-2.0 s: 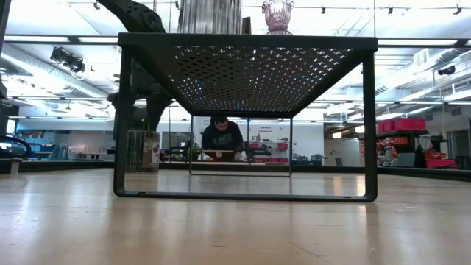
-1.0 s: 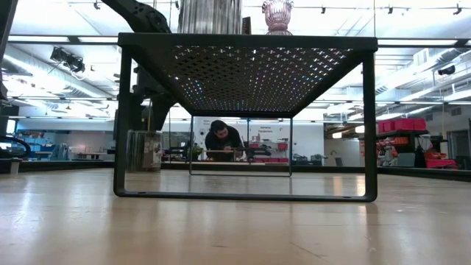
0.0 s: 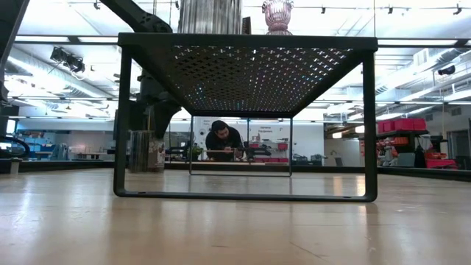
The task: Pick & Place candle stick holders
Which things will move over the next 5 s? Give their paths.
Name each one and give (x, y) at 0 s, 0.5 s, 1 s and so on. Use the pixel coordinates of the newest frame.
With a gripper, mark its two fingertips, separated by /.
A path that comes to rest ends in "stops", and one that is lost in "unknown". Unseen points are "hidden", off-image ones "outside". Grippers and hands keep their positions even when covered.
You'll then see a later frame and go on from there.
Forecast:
robot's left gripper: (139, 141)/(160, 139) (139, 141)/(160, 138) (138, 140)/(159, 139) (132, 123)/(151, 122) (152, 83)/(173, 73) (171, 55)/(193, 38) (194, 57)/(217, 38) (196, 68)/(222, 49) (202, 68)/(229, 47) (204, 67)/(229, 47) (201, 62)/(222, 37)

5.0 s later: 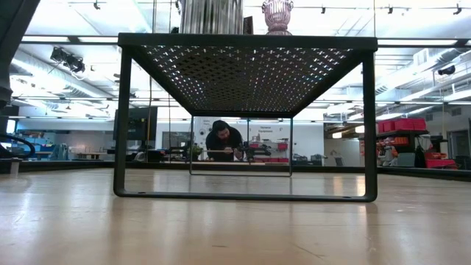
robot's left gripper: (201, 62)/(222, 37) (154, 13)/outside (99, 1)/outside (94, 62)/(89, 31) (115, 43)/(105, 6) (123, 88)/(123, 57) (125, 89)/(123, 56) (125, 89)/(123, 57) (125, 95)/(124, 64) (124, 112)/(125, 88) (121, 126)/(124, 108)
robot's right gripper: outside outside outside outside outside/(372, 5) outside/(363, 34) (371, 17)/(359, 56) (374, 14)/(360, 54) outside/(373, 37) (380, 16)/(376, 50) (364, 45)/(367, 73)

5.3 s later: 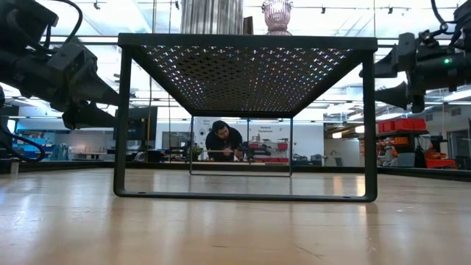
robot's left gripper: (122, 126)/(125, 107) (122, 125)/(125, 106) (123, 125)/(125, 105) (127, 86)/(123, 52) (127, 74)/(121, 37) stops

